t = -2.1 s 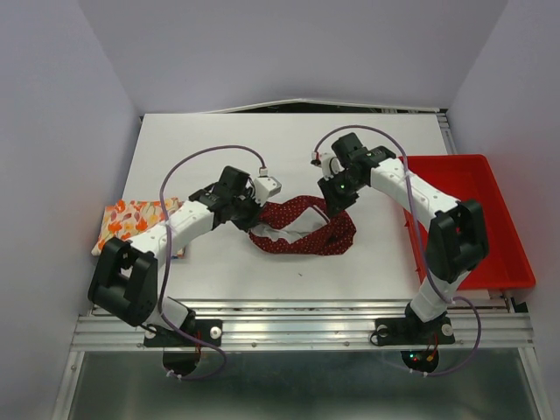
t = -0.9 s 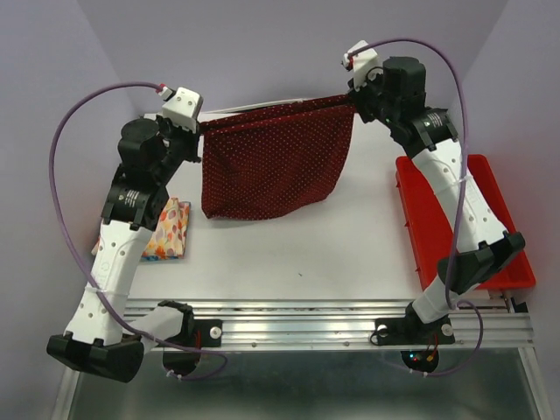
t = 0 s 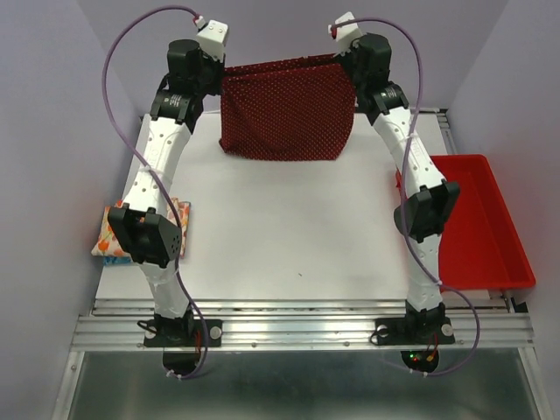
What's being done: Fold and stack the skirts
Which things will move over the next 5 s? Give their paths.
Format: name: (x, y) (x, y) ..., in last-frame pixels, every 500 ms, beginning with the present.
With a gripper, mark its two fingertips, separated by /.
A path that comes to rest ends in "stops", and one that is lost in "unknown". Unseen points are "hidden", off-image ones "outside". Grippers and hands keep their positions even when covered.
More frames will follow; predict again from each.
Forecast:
red polka-dot skirt: (286, 110) (296, 132) (309, 169) (306, 153) (256, 136) (297, 136) (287, 138) (298, 124) (299, 76) (291, 125) (295, 176)
robot's left gripper: (217, 72)/(217, 72) (221, 129)/(221, 129) (295, 103)/(295, 103) (310, 171)/(310, 171) (225, 88)/(225, 88) (226, 108)/(226, 108) (224, 104)/(224, 104) (234, 79)/(234, 79) (230, 35)/(230, 35) (232, 123)/(232, 123) (236, 200)/(238, 203)
robot's right gripper: (363, 53)/(363, 53) (360, 98)/(360, 98) (351, 124)/(351, 124) (359, 89)/(359, 89) (357, 89)/(357, 89) (362, 91)/(362, 91) (370, 80)/(370, 80) (368, 56)/(368, 56) (377, 21)/(377, 21) (356, 123)/(356, 123) (357, 200)/(357, 200)

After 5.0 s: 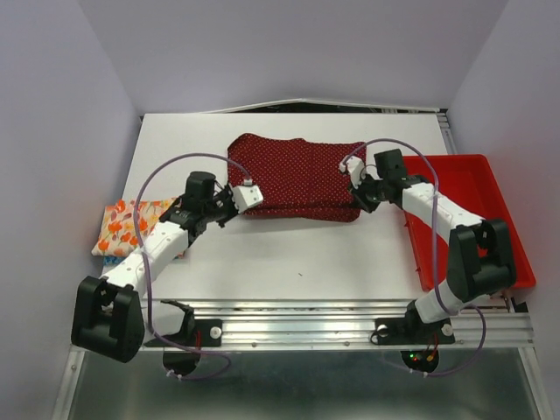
red polka-dot skirt: (296, 178) (298, 188) (299, 192) (299, 192) (299, 192) (298, 192) (287, 189) (285, 188) (287, 191) stops
robot's left gripper: (236, 204)/(239, 209) (231, 219)/(236, 237) (213, 136)/(221, 142) (224, 145)/(232, 151) (228, 154)/(233, 158) (229, 159)/(229, 159) (209, 161)/(209, 161) (197, 162)/(198, 165) (188, 150)/(191, 157) (197, 177)/(204, 184) (192, 170)/(201, 175)
robot's right gripper: (357, 205)/(358, 204) (354, 243)/(360, 224) (280, 208)/(283, 205) (266, 231)/(271, 227) (267, 230)/(271, 227) (268, 230)/(271, 228) (275, 234)/(277, 232) (284, 235)/(286, 232) (286, 245)/(292, 239) (287, 253)/(296, 242) (273, 248)/(283, 236)

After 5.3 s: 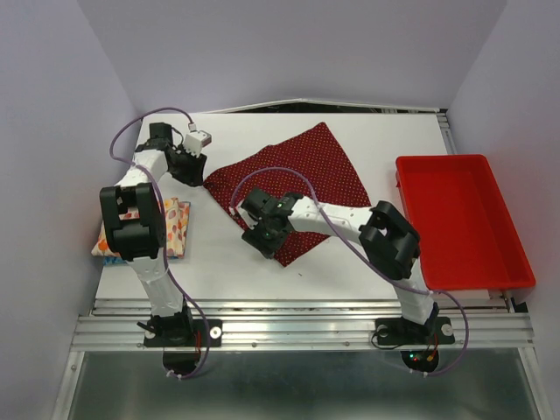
red polka-dot skirt: (289, 192) (289, 192) (289, 192) (290, 190) (292, 187) (293, 186) (290, 189) (286, 193) (289, 195) (278, 194) (273, 193)
robot's left gripper: (195, 179)/(204, 183) (200, 184)/(206, 188) (206, 187)/(208, 188) (203, 184)/(209, 187) (206, 186)/(206, 186) (197, 170)/(197, 170) (186, 148)/(189, 156) (206, 153)/(211, 158) (240, 197)/(243, 199) (246, 146)/(254, 151) (236, 146)/(245, 153)
robot's right gripper: (267, 256)/(276, 243) (269, 247)/(269, 247) (270, 247)/(270, 247) (272, 239)/(272, 239) (273, 238)/(273, 238) (288, 229)/(288, 229) (266, 248)/(274, 237) (309, 192)/(316, 186) (341, 206)/(347, 202) (280, 261)/(285, 254) (321, 209)/(327, 204)

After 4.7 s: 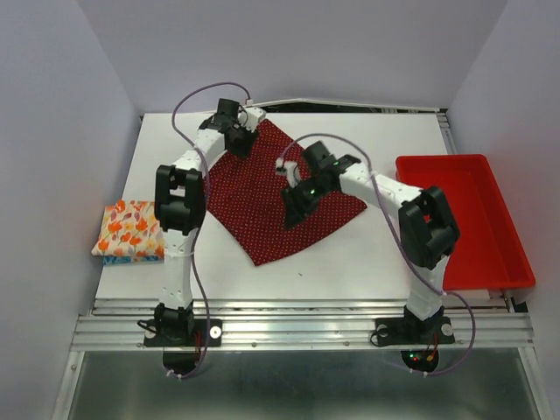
red polka-dot skirt: (273, 193) (273, 193) (280, 225) (281, 233) (281, 233) (281, 233) (281, 233) (281, 230) (283, 210) (278, 203) (276, 214)
robot's left gripper: (241, 150)/(249, 155) (236, 167)/(244, 173) (240, 178)/(248, 183) (242, 180)/(249, 185) (230, 158)/(237, 164) (227, 161)/(234, 167) (223, 165)/(231, 171) (222, 181)/(223, 182) (224, 161)/(224, 161) (216, 140)/(216, 140) (214, 197)/(214, 197)
robot's right gripper: (285, 230)/(291, 224) (321, 212)/(327, 207) (314, 271)/(317, 265) (296, 226)/(301, 220) (317, 167)/(324, 158) (323, 162)/(329, 152) (320, 164)/(324, 155) (323, 161)/(323, 161) (329, 136)/(329, 136) (339, 121)/(339, 121) (333, 190)/(333, 190)

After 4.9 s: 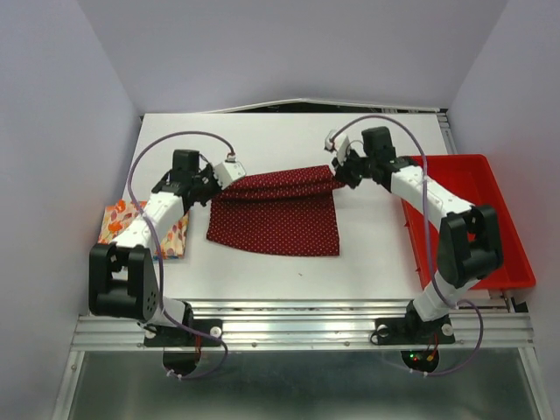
robot's left gripper: (214, 188)/(214, 188) (218, 214)/(218, 214) (212, 206)/(212, 206) (211, 233)/(216, 250) (219, 217)/(222, 224) (225, 240)/(225, 240) (288, 231)/(290, 248) (245, 245)/(244, 267) (248, 238)/(246, 250) (249, 249)/(248, 251) (249, 254)/(249, 256)
robot's right gripper: (334, 177)/(334, 177) (330, 206)/(330, 206) (332, 200)/(332, 200) (327, 252)/(335, 233) (307, 220)/(314, 212) (312, 220)/(319, 215) (304, 182)/(313, 175) (283, 229)/(290, 223) (288, 238)/(294, 233) (286, 227)/(294, 220) (271, 197)/(281, 193)

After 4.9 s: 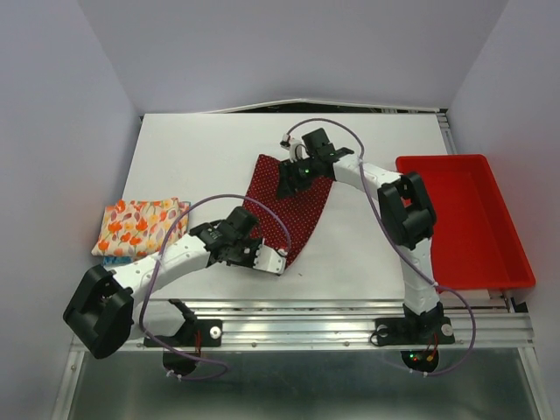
red polka-dot skirt: (283, 211) (283, 214) (272, 226) (268, 229) (267, 226) (266, 224) (265, 224) (265, 224) (265, 224) (265, 224) (270, 217)
robot's left gripper: (249, 254)/(249, 256) (250, 253)/(250, 255) (254, 237)/(254, 239) (254, 239)/(254, 241) (256, 239)/(256, 240) (255, 202)/(255, 203) (254, 193)/(255, 205) (240, 171)/(246, 183) (252, 209)/(254, 210) (246, 204)/(254, 207) (230, 186)/(248, 194)
robot's right gripper: (275, 197)/(285, 193) (260, 198)/(265, 199) (247, 228)/(251, 227) (246, 192)/(253, 189) (263, 185)/(268, 182) (264, 200)/(266, 198) (262, 202)/(266, 199) (287, 154)/(297, 152) (278, 215)/(281, 211) (274, 225)/(279, 218) (284, 203)/(295, 195)

